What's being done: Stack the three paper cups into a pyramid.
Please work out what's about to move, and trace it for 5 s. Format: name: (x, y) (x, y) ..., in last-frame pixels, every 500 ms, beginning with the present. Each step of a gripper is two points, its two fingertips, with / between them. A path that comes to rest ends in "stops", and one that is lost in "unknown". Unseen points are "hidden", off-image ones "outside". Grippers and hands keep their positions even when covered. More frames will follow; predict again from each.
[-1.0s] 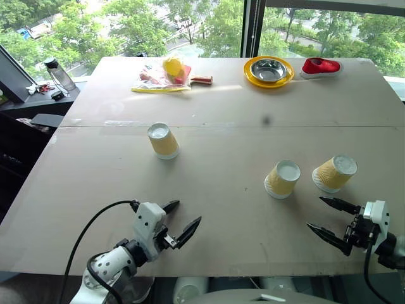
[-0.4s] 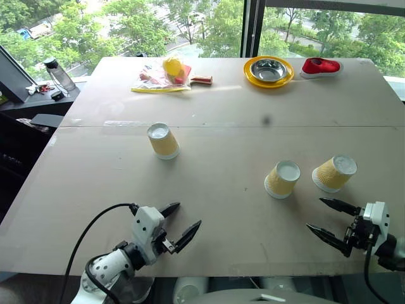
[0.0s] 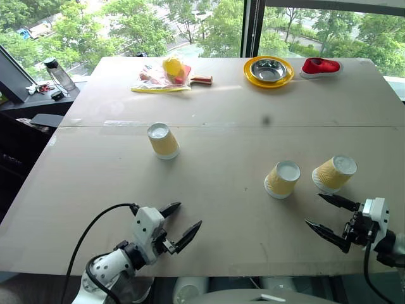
yellow paper cup: (282, 179) (282, 179) (275, 173) (257, 159) (232, 150) (221, 146) (221, 146) (221, 146) (221, 146) (221, 146) (215, 146)
yellow paper cup: (334, 174) (334, 174) (334, 174) (334, 174) (334, 174) (334, 174) (330, 171) (318, 166) (282, 155) (251, 146) (242, 148)
left gripper: (181, 203)/(202, 220) (204, 175)/(218, 204) (213, 165)/(224, 197) (203, 155)/(218, 182) (190, 152)/(208, 172) (222, 141)/(239, 165) (244, 147)/(258, 175) (235, 149)/(249, 177) (213, 153)/(230, 178) (197, 156)/(216, 178) (192, 154)/(211, 175)
right gripper: (318, 194)/(304, 220) (298, 166)/(281, 190) (284, 155)/(268, 175) (266, 141)/(250, 158) (242, 125)/(225, 146) (289, 115)/(265, 136) (346, 148)/(316, 159) (337, 149)/(309, 157) (292, 137)/(274, 148) (255, 127)/(242, 141) (245, 127)/(229, 148)

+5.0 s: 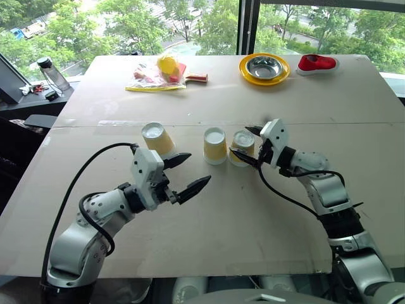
yellow paper cup: (162, 141) (162, 141) (162, 141) (161, 140) (177, 131) (219, 111) (239, 109) (236, 115) (232, 121) stops
left gripper: (192, 154)/(211, 175) (155, 148)/(184, 158) (135, 136)/(165, 140) (143, 133)/(171, 135) (163, 123)/(189, 126) (207, 100)/(229, 108) (230, 96)/(249, 107) (228, 102)/(246, 114) (224, 106)/(243, 120) (220, 103)/(242, 123) (208, 122)/(228, 142)
right gripper: (245, 127)/(229, 148) (272, 124)/(252, 148) (298, 157)/(286, 190) (303, 157)/(292, 194) (304, 155)/(293, 192) (307, 153)/(294, 187) (312, 149)/(294, 180) (316, 145)/(295, 174) (319, 142)/(298, 170) (321, 140)/(301, 169) (321, 151)/(302, 179)

